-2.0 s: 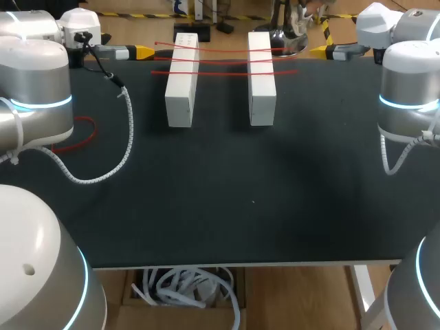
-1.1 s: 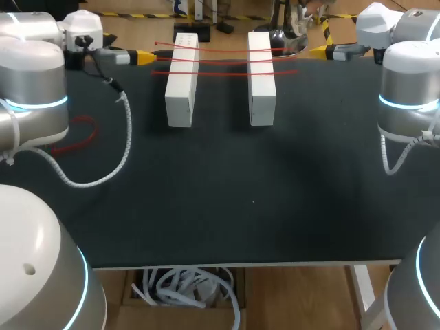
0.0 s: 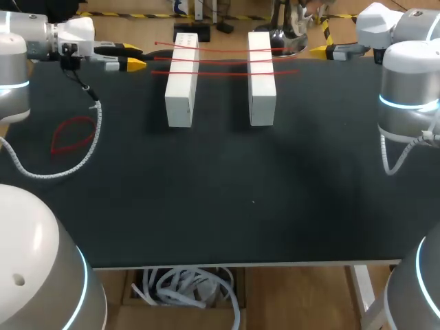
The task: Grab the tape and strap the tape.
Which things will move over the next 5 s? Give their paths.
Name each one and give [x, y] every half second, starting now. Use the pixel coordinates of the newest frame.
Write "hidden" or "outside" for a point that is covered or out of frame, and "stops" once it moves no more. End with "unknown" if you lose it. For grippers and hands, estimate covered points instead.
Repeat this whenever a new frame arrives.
red zip tie: [224, 74] [224, 74] [224, 74] [224, 74] [224, 74] [224, 74] [224, 74] [224, 74] [225, 73] [226, 66] [231, 50]
robot's left gripper: [139, 57] [143, 61] [146, 65] [148, 70] [148, 72] [149, 73] [151, 73] [151, 73] [151, 73] [154, 62] [157, 38]

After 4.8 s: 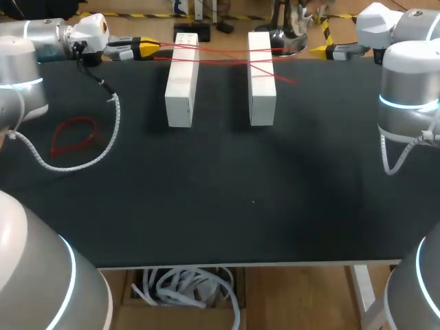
red zip tie: [228, 56] [235, 41] [242, 28] [242, 30] [252, 25] [260, 20] [265, 15] [270, 13] stops
robot's left gripper: [155, 45] [162, 30] [169, 19] [171, 19] [175, 17] [188, 13] [192, 10] [195, 7] stops

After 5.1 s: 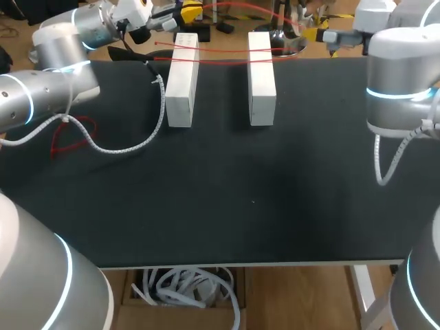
robot's right gripper: [329, 36] [317, 47] [319, 44] [317, 47] [331, 51] [339, 43] [332, 29] [330, 34] [330, 39] [331, 32] [336, 30]

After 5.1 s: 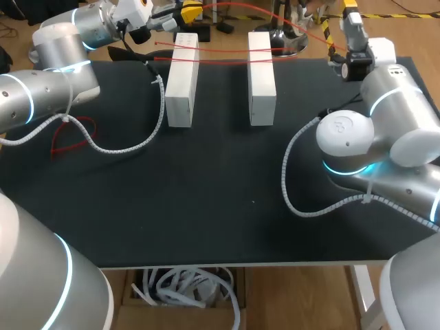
red zip tie: [273, 14] [274, 14] [278, 13] [277, 12] [277, 10] [277, 15] [277, 16] [277, 19] [276, 24] stops
robot's right gripper: [337, 28] [333, 27] [334, 35] stops

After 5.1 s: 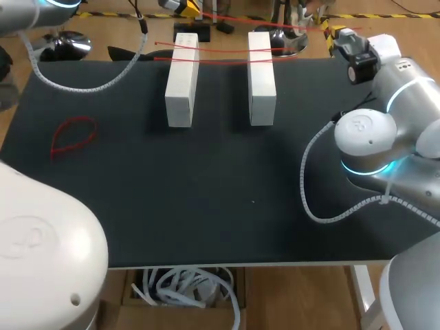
red zip tie: [276, 25] [276, 45] [279, 52] [281, 54] [284, 56] [287, 56] [290, 57] [292, 57] stops
robot's left gripper: [195, 8] [209, 23] [224, 14] [233, 14] [242, 14] [246, 21] [259, 14] [265, 12] [267, 10] stops

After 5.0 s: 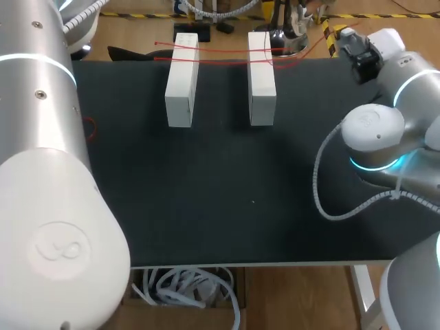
red zip tie: [294, 58] [302, 56] [311, 55] [317, 53] [322, 49] [326, 45] [324, 44] [318, 42] [314, 38] [309, 31] hidden
robot's right gripper: [337, 32] [342, 25] [356, 20] [363, 19] [371, 17] [374, 14] [366, 16] [356, 17] [353, 15] [343, 11] [338, 3]

